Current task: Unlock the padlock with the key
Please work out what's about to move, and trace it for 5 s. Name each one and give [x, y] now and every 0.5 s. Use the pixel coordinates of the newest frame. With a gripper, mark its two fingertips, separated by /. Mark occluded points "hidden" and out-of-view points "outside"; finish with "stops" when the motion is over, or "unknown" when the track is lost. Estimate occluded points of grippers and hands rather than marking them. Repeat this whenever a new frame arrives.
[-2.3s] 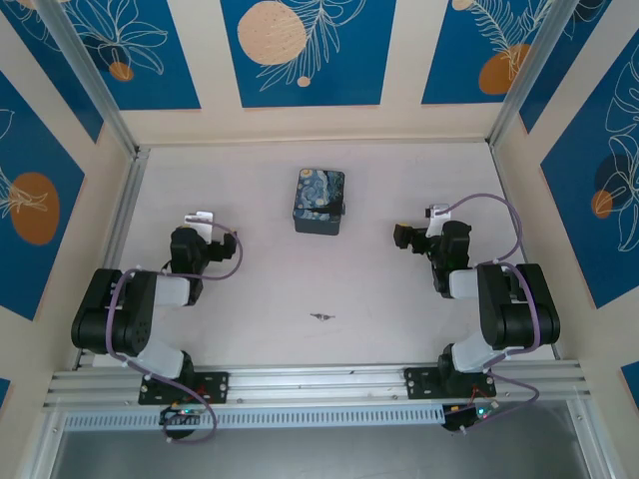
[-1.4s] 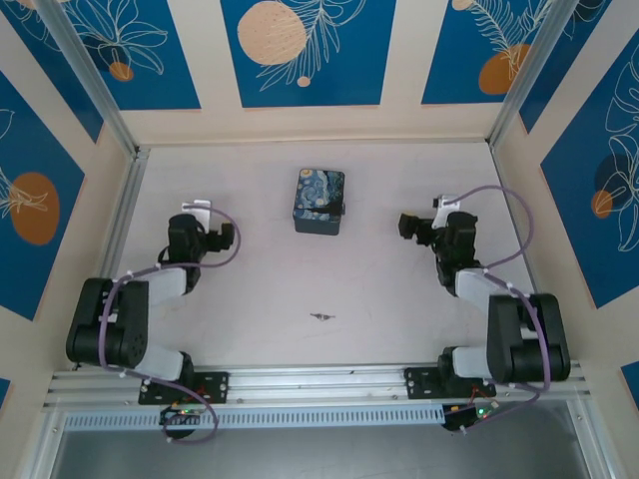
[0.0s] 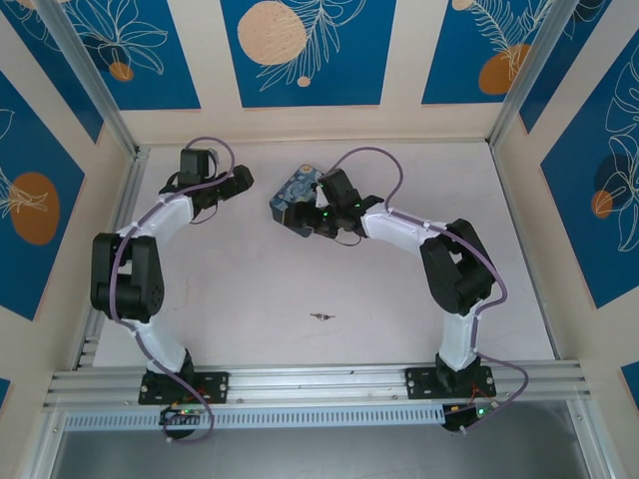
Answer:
blue painted tin box: [302, 201] [301, 202] [301, 203] [299, 205] [293, 212] [287, 219] [298, 222] [308, 232] [312, 235] stops
small padlock: hidden hidden hidden [315, 222] [302, 232] [290, 242] [299, 246] [310, 256] [315, 259] [316, 259] hidden
robot's left gripper: [222, 193]/[248, 179] [231, 200]/[257, 184] [251, 208]/[278, 193] [252, 212]/[279, 197] [252, 219]/[279, 205] [255, 216]/[282, 204] [268, 218]/[296, 207] [280, 232]/[309, 222] [279, 239]/[308, 228] [259, 240]/[289, 228] [247, 255]/[273, 237]
robot's right gripper: [289, 220]/[312, 226] [328, 151]/[349, 162] [325, 158]/[342, 170] [314, 184]/[329, 195] [309, 202]/[323, 212] [321, 203]/[334, 215] [316, 202]/[329, 215] [329, 219]/[343, 233] [340, 214]/[355, 230] [333, 256]/[350, 258] [323, 311]/[334, 306]

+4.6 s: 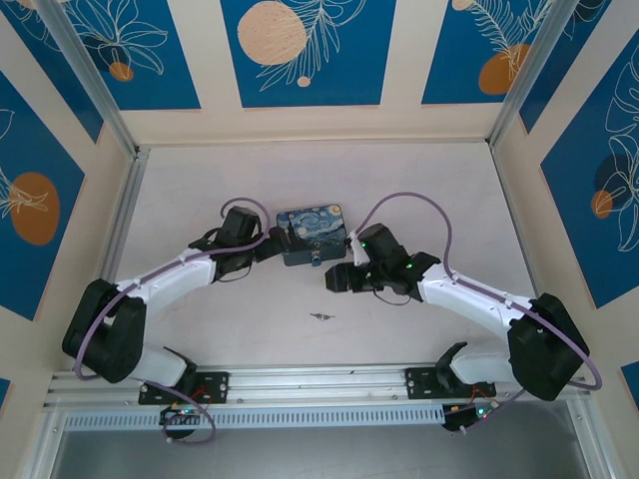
blue painted tin box: [313, 236] [313, 236] [313, 236] [313, 236] [313, 236] [313, 236] [313, 236] [313, 236] [324, 229] stops
small padlock: [316, 259] hidden hidden hidden hidden hidden hidden [316, 259] [330, 253] stops
robot's left gripper: [252, 254]/[281, 240] [245, 254]/[271, 235] [240, 255]/[265, 236] [241, 256]/[266, 237] [242, 258]/[268, 238] [243, 258]/[268, 238] [248, 255]/[273, 235] [269, 254]/[288, 229] [300, 251]/[305, 218] [295, 254]/[295, 222] [293, 251]/[291, 226]
robot's right gripper: [328, 280]/[345, 279] [318, 312]/[329, 306] [317, 319]/[325, 312] [314, 319]/[323, 312] [316, 320]/[325, 312] [322, 319]/[324, 317] [324, 296]/[325, 296] [318, 249]/[319, 249] [309, 223]/[309, 223] [302, 223]/[302, 223] [291, 229]/[292, 229]

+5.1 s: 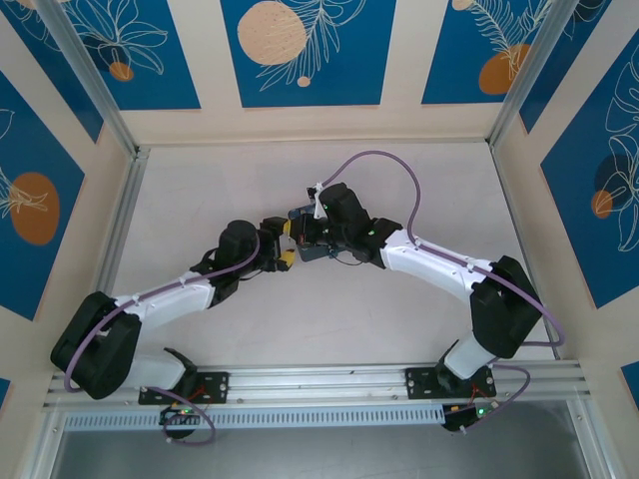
robot's left gripper: [293, 250]/[291, 226] [294, 244]/[292, 228] [295, 247]/[293, 224] [295, 243]/[293, 226] [294, 238]/[293, 230] [295, 233]/[294, 228] [297, 232]/[296, 226] [299, 229]/[299, 229] [305, 218]/[305, 218] [327, 200]/[327, 200] [339, 199]/[339, 199]
robot's right gripper: [291, 228]/[291, 228] [290, 228]/[290, 228] [290, 225]/[290, 225] [290, 228]/[290, 228] [292, 231]/[293, 232] [300, 235]/[300, 235] [302, 233]/[302, 233] [304, 233]/[305, 233] [315, 231]/[327, 236] [340, 218]/[347, 226] [333, 212]/[338, 219]

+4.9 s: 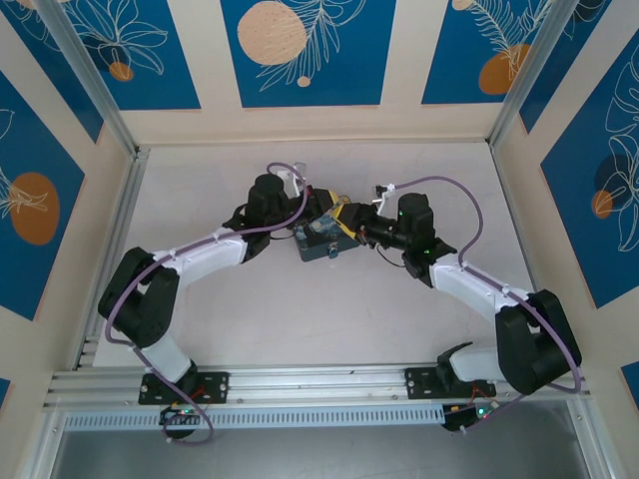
robot's left gripper: [337, 199]/[338, 199] [342, 198]/[342, 198] [345, 199]/[345, 199] [346, 199]/[346, 199] [346, 200]/[346, 199] [323, 218]/[335, 198] [324, 225]/[328, 212] [327, 219]/[328, 212] [329, 216]/[329, 216] [334, 204]/[334, 204] [345, 206]/[345, 206]
robot's right gripper: [334, 212]/[338, 219] [336, 208]/[339, 214] [340, 208]/[343, 213] [338, 208]/[340, 212] [339, 209]/[340, 209] [349, 220]/[349, 220] [345, 215]/[345, 215] [339, 217]/[339, 217] [340, 216]/[340, 217] [361, 207]/[366, 215] [352, 211]/[355, 214]

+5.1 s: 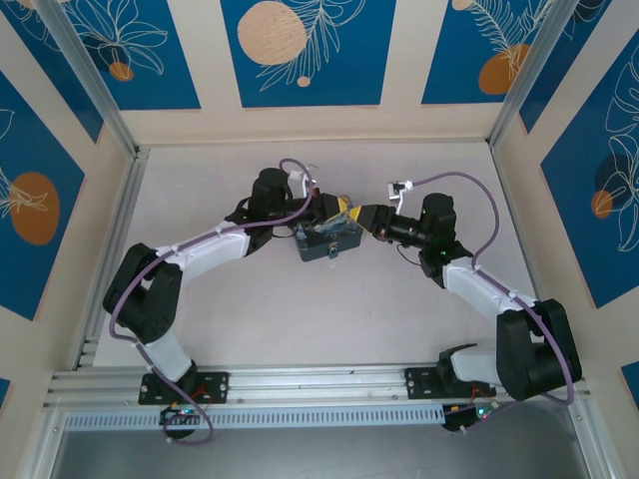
small silver keys: [346, 211] [346, 211] [341, 219] [335, 223] [329, 226] hidden [329, 224] [333, 204] [339, 196] stops
robot's left gripper: [345, 207]/[345, 207] [345, 206]/[345, 206] [336, 213]/[347, 201] [322, 231]/[335, 211] [323, 230]/[329, 219] [325, 224]/[327, 222] [324, 221]/[324, 221] [329, 202]/[329, 202] [337, 190]/[337, 190] [339, 186]/[339, 186] [338, 183]/[338, 183]
robot's right gripper: [351, 212]/[354, 215] [349, 213]/[351, 215] [349, 219]/[349, 219] [343, 224]/[343, 224] [332, 225]/[333, 225] [328, 227]/[329, 227] [349, 215]/[363, 212] [350, 215]/[356, 224] [352, 195]/[354, 204] [348, 186]/[349, 194] [341, 188]/[341, 195]

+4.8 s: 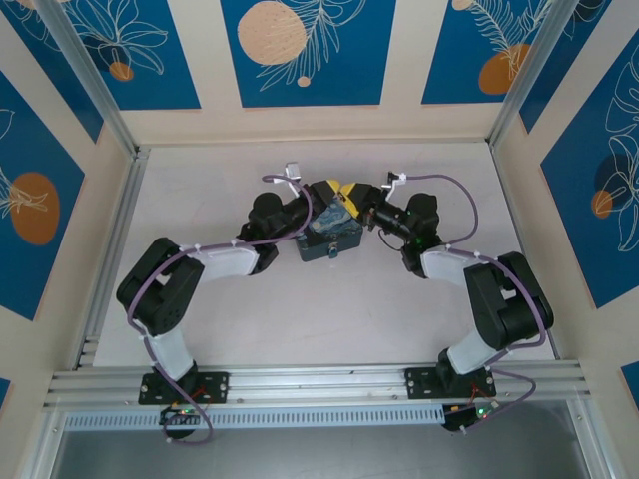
small silver keys: [339, 194] [339, 194] [339, 194] [338, 199] [341, 206] [351, 220] [365, 235] [368, 229] [361, 217] [352, 210] [348, 210]
robot's left gripper: [338, 184]/[338, 184] [339, 185]/[339, 185] [338, 184]/[338, 184] [337, 187]/[339, 184] [322, 197]/[331, 186] [314, 221]/[329, 211] [322, 268]/[343, 265] [317, 268]/[342, 268] [305, 243]/[330, 240] [312, 252]/[334, 254] [316, 248]/[338, 256]
robot's right gripper: [343, 188]/[343, 195] [339, 190]/[339, 194] [340, 190]/[340, 191] [340, 191]/[340, 191] [348, 200]/[348, 201] [359, 217]/[359, 217] [375, 232]/[375, 232] [374, 224]/[374, 224] [365, 203]/[365, 204] [356, 205]/[356, 205] [352, 205]/[352, 205]

